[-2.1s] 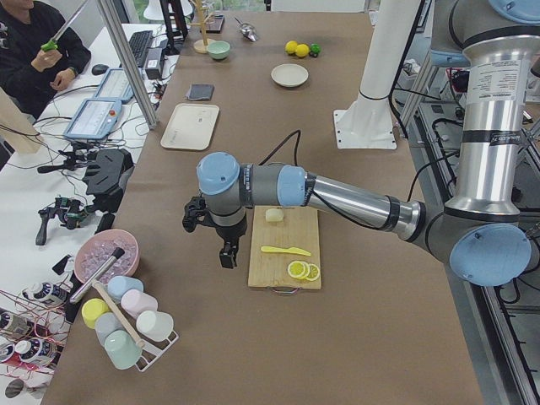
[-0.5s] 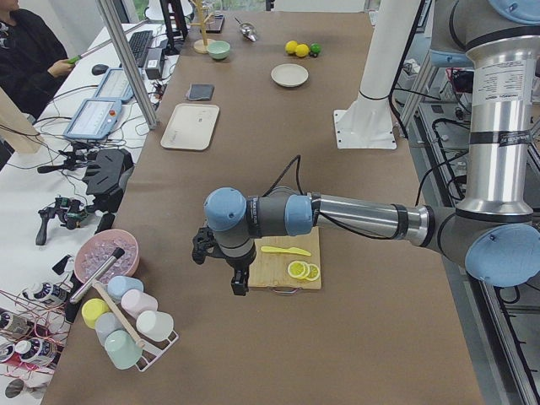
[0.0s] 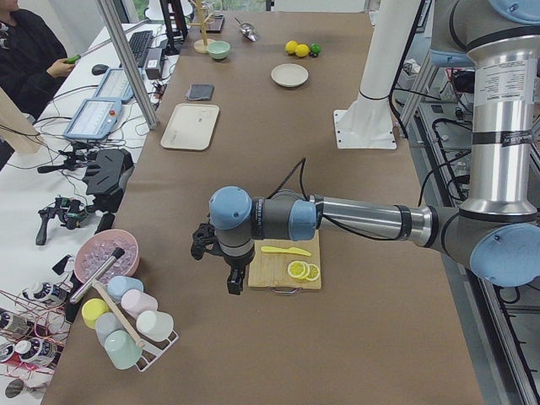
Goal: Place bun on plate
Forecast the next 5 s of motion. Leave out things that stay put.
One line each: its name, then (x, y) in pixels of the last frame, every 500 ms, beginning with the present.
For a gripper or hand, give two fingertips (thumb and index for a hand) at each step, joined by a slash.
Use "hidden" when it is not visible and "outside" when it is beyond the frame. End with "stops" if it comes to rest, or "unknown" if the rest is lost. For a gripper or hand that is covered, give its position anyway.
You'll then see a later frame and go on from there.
round cream plate: (289, 75) (289, 75) (289, 75) (289, 75) (289, 75) (289, 75) (289, 75) (290, 75) (288, 80) (285, 87) (286, 103)
black computer mouse: (100, 69) (100, 69) (100, 69) (100, 69) (100, 69) (100, 69) (100, 68) (90, 72) (84, 74) stops
left gripper: (234, 294)/(236, 292) (231, 293)/(234, 291) (233, 291)/(235, 288) (236, 288)/(238, 285) (240, 285)/(242, 281) (241, 284)/(243, 280) (241, 284)/(243, 281) (242, 284)/(244, 281) (243, 280)/(244, 276) (244, 272)/(245, 269) (257, 253)/(259, 248)
right gripper: outside outside outside outside (282, 57)/(281, 55) (283, 60)/(283, 58) (286, 65)/(285, 63) (287, 67)/(287, 65) (285, 71)/(285, 69) (283, 78)/(283, 76) (284, 92)/(284, 90)
hand on the left: (68, 60)/(74, 65) (72, 57)/(77, 61) (81, 53)/(85, 55) (92, 48)/(97, 48) (104, 44)/(109, 40) (105, 50)/(111, 47) (100, 63)/(107, 63) (89, 70)/(96, 72) (84, 72)/(90, 74) stops

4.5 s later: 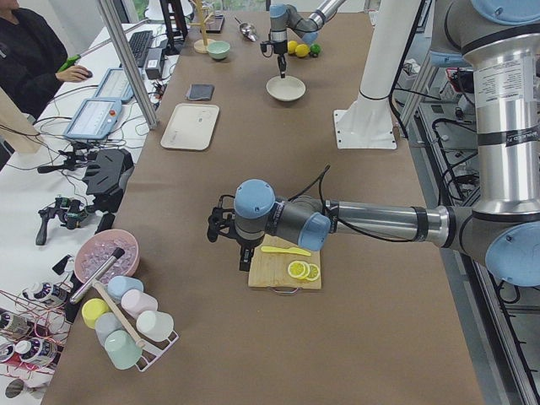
pale bun: hidden hidden (274, 215) (274, 215) (272, 196) (270, 171) (269, 149) (278, 135) (286, 122) stops
round cream plate: (285, 88) (286, 104) (286, 119) stops
left gripper: (244, 272)/(246, 268) (258, 252)/(260, 247) (272, 233)/(274, 225) (278, 224)/(279, 217) (276, 204)/(277, 197) (273, 178)/(274, 171) (273, 155)/(274, 149) (280, 141)/(283, 135) (288, 127)/(292, 122) (282, 124)/(287, 120) (273, 125)/(277, 121)
right gripper: (283, 78)/(283, 76) (285, 93)/(285, 91) (286, 108)/(286, 105) (286, 112)/(286, 109) (285, 110)/(285, 108) (284, 107)/(284, 104) (281, 101)/(281, 98) (270, 85)/(270, 82) (260, 69)/(260, 66) (256, 60)/(256, 57) (254, 53)/(254, 50)
hand on the left: (84, 72)/(90, 74) (84, 72)/(90, 74) (84, 72)/(90, 74) (84, 72)/(90, 74) (84, 72)/(90, 74) (84, 72)/(90, 74) (84, 72)/(90, 74) (84, 72)/(90, 74) (84, 72)/(90, 74) (78, 69)/(85, 72) (71, 66)/(78, 69)

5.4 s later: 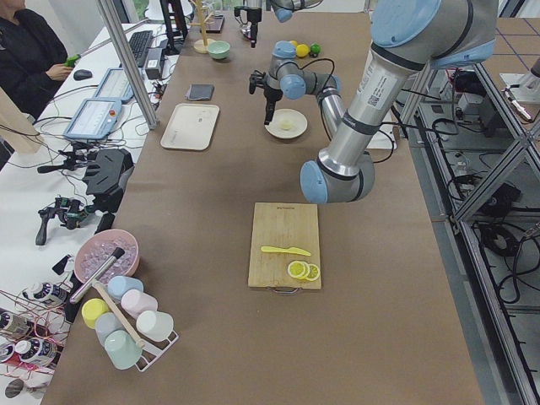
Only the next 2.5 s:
left gripper: (266, 125)/(270, 121) (236, 185)/(242, 184) (210, 242)/(217, 243) (219, 259)/(225, 260) (223, 269)/(229, 270) (223, 270)/(229, 271)
right gripper: (253, 48)/(253, 46) (254, 34)/(254, 32) (254, 20)/(254, 19) stops

